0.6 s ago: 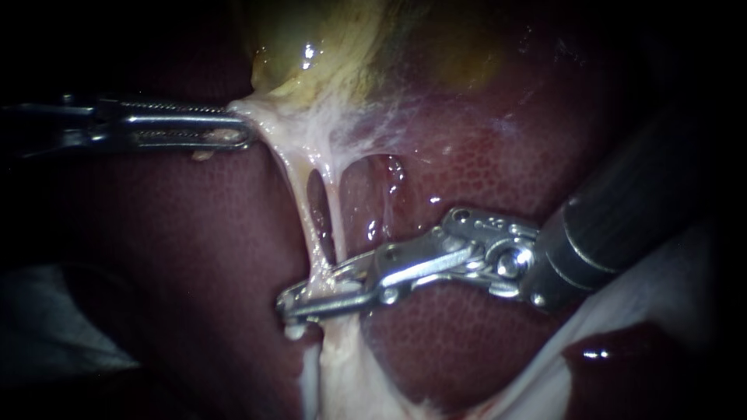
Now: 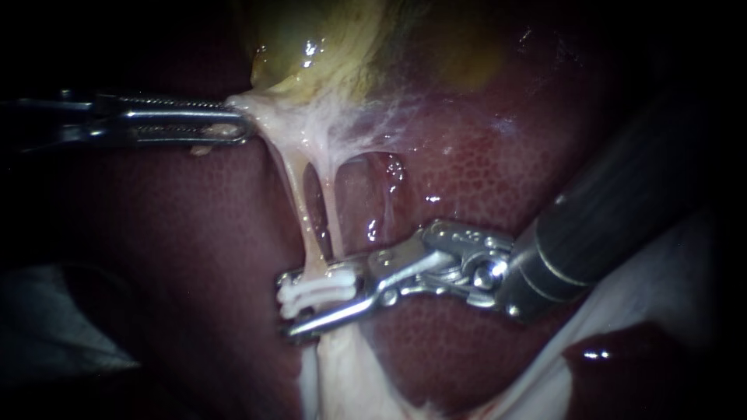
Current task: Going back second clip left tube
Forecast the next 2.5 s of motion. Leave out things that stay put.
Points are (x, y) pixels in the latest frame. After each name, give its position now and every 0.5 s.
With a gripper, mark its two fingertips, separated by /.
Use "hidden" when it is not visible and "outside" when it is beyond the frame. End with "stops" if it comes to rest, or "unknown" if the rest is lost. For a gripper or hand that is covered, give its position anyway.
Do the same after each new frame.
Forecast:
white surgical clip: (319, 299) (312, 278) (310, 277) (314, 284) (320, 292) (323, 296)
white surgical clip: (316, 285) (310, 266) (308, 264) (313, 270) (319, 277) (322, 281)
pale tissue tube: (306, 223) (304, 217) (303, 217) (310, 222) (317, 228) (322, 231)
left gripper: (249, 113)/(252, 134) (248, 111)/(251, 132) (247, 112)/(251, 133) (258, 119)/(261, 140) (271, 127)/(275, 148) (279, 132)/(282, 153)
right gripper: (280, 279)/(288, 335) (310, 239)/(288, 293) (322, 231)/(320, 289) (366, 221)/(369, 285) (419, 208)/(421, 277) (451, 201)/(452, 273)

